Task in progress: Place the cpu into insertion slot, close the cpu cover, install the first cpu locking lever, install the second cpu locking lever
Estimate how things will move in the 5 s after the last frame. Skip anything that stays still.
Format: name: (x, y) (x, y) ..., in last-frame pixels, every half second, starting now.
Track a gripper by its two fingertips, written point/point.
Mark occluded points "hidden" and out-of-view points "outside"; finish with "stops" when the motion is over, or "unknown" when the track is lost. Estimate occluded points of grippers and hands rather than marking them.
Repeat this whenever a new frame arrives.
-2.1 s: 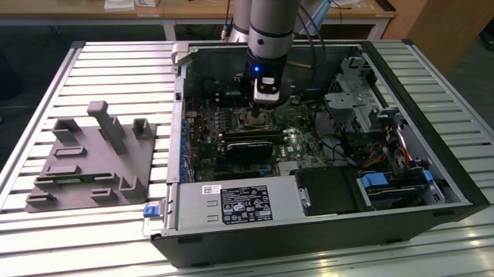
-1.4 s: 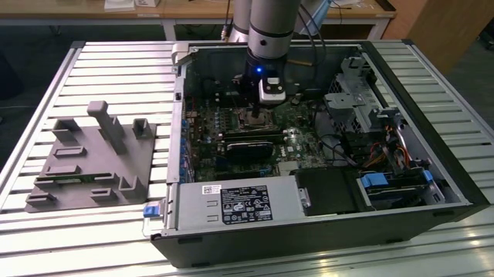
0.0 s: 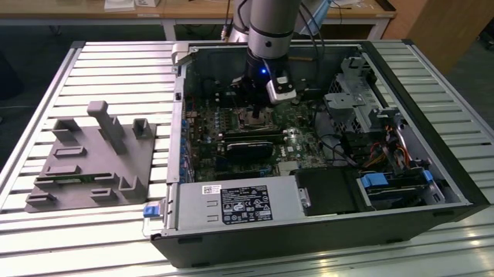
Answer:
gripper: (256, 119)/(256, 119) (256, 118)/(255, 118) (255, 118)/(255, 118) (256, 118)/(256, 118) (258, 118)/(258, 118) (258, 119)/(258, 119) (258, 119)/(258, 119) (254, 119)/(254, 119) (249, 119)/(249, 119) (245, 120)/(245, 120) (243, 120)/(243, 120)

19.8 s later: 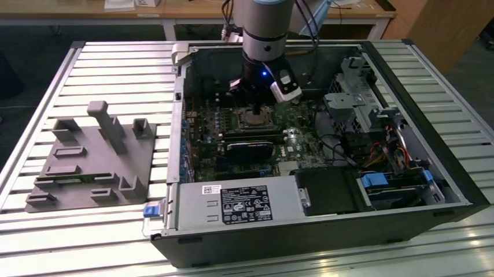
gripper: (256, 115)/(256, 115) (257, 112)/(256, 112) (257, 112)/(256, 112) (257, 111)/(256, 111) (256, 111)/(256, 111) (254, 112)/(254, 112) (252, 112)/(251, 112) (248, 112)/(248, 112) (243, 112)/(243, 112) (238, 112)/(238, 112) (234, 113)/(234, 113)

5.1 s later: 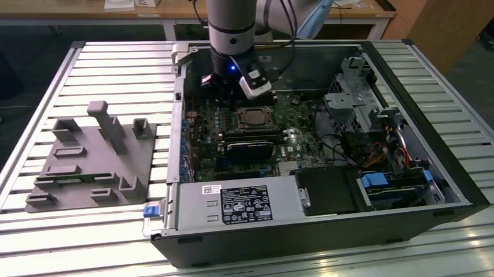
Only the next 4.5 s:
metal cpu locking lever: (234, 101) (234, 101) (234, 101) (234, 101) (234, 101) (234, 101) (235, 100) (236, 100) (237, 99) (248, 101)
gripper: (234, 113)/(233, 113) (232, 113)/(231, 113) (231, 111)/(231, 111) (230, 109)/(229, 109) (228, 105)/(228, 105) (227, 101)/(226, 101) (226, 100)/(226, 100) (228, 100)/(228, 100) (234, 100)/(234, 100) (242, 99)/(242, 99)

